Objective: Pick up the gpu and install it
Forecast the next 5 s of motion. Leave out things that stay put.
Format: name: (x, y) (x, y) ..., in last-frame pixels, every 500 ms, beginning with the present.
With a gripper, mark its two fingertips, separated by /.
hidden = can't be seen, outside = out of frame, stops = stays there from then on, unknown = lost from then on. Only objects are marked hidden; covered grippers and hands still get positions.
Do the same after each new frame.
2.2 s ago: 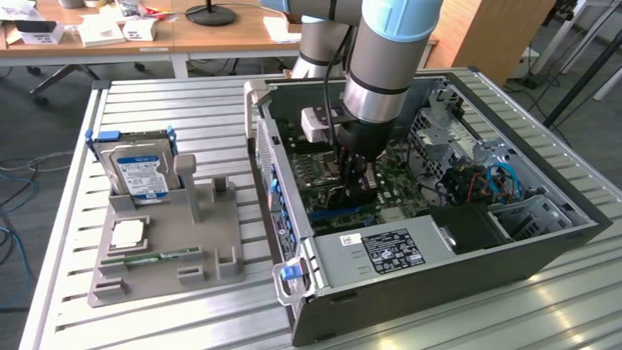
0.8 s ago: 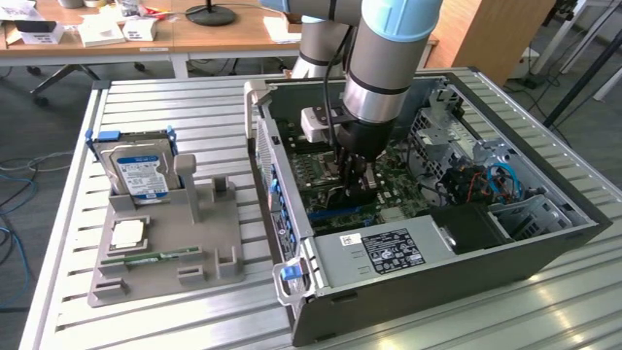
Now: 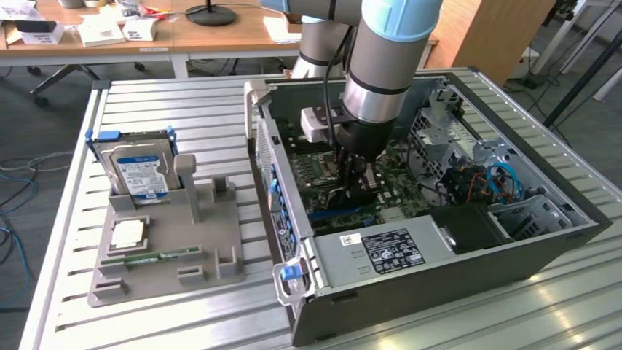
gripper: (340, 191)/(343, 199) (339, 190)/(344, 201) (339, 190)/(344, 201) (340, 189)/(344, 200) (340, 186)/(345, 197) (342, 181)/(347, 192) (343, 175)/(348, 186) (345, 170)/(350, 181) (346, 165)/(351, 176) (347, 160)/(353, 171) (349, 155)/(354, 166)

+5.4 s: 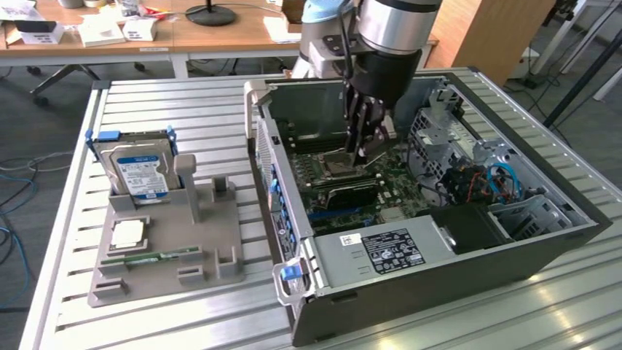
gripper: (350, 152)/(355, 163) (351, 149)/(356, 160) (351, 149)/(356, 160) (351, 149)/(356, 160) (351, 150)/(356, 159) (353, 154)/(353, 154) (353, 154)/(353, 155) (352, 158)/(352, 158) (351, 163)/(351, 163) (350, 167)/(350, 167) (349, 171)/(349, 171)

